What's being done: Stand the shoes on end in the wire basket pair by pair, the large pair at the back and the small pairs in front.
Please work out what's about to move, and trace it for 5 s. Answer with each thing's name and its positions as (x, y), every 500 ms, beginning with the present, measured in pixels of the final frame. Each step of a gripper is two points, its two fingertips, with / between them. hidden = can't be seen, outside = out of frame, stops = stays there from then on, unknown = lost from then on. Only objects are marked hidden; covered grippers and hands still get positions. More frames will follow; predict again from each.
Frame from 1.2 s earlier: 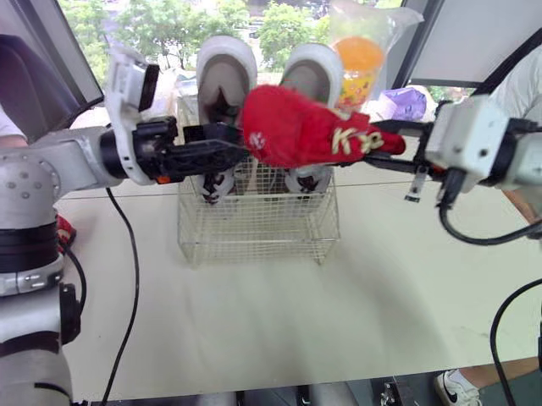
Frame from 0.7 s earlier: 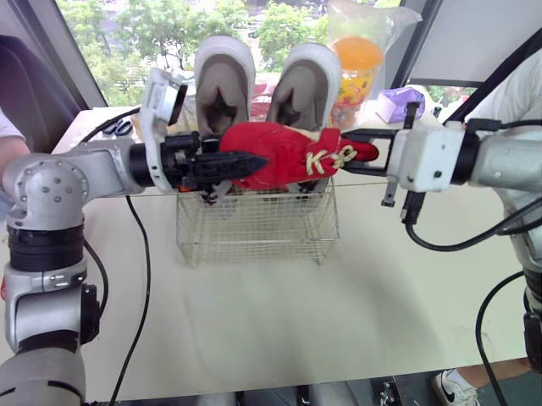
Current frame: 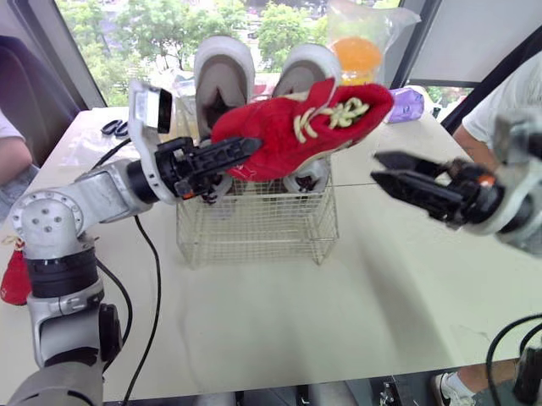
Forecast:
small red sneaker with cream laces: (301, 129) (307, 129) (313, 156) (318, 183) (320, 201) (318, 204) stops
small red sneaker with cream laces: (36, 257) (36, 257) (36, 257) (36, 257) (36, 257) (36, 257) (36, 257) (33, 259) (30, 261) (118, 173) (187, 108)
left gripper: (262, 143)/(256, 150) (270, 145)/(263, 152) (258, 167)/(248, 160) (247, 189)/(232, 168) (205, 208)/(189, 183) (118, 224)/(106, 209) (32, 240)/(22, 236) (21, 252)/(13, 249) (29, 263)/(23, 259) (110, 182)/(105, 178) (183, 134)/(175, 129)
right gripper: (370, 174)/(373, 156) (311, 118)/(317, 129) (313, 150)/(316, 150) (316, 182)/(315, 170) (320, 202)/(316, 176) (328, 204)/(317, 162) (335, 205)/(318, 148) (337, 206)/(320, 144) (338, 206)/(323, 142) (334, 204)/(320, 142) (324, 206)/(308, 145)

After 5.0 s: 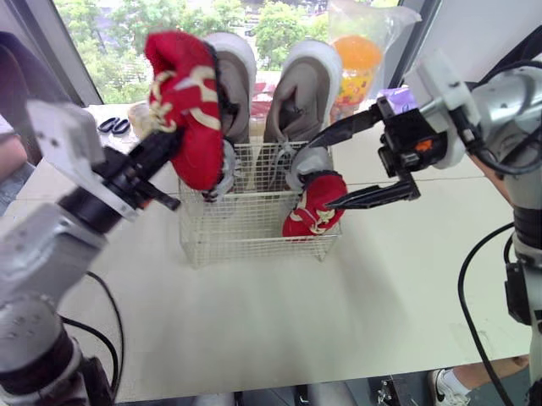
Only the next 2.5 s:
small red sneaker with cream laces: (187, 108) (202, 141) (202, 166) (211, 199) (216, 211) (216, 211)
left gripper: (183, 134)/(175, 129) (199, 172)/(190, 168) (201, 196)/(192, 194) (212, 231)/(200, 223) (198, 243)/(180, 228) (163, 238)/(142, 217)
right gripper: (324, 206)/(308, 145) (325, 204)/(311, 145) (327, 206)/(313, 148) (330, 211)/(316, 154) (340, 207)/(331, 153) (357, 198)/(355, 146)

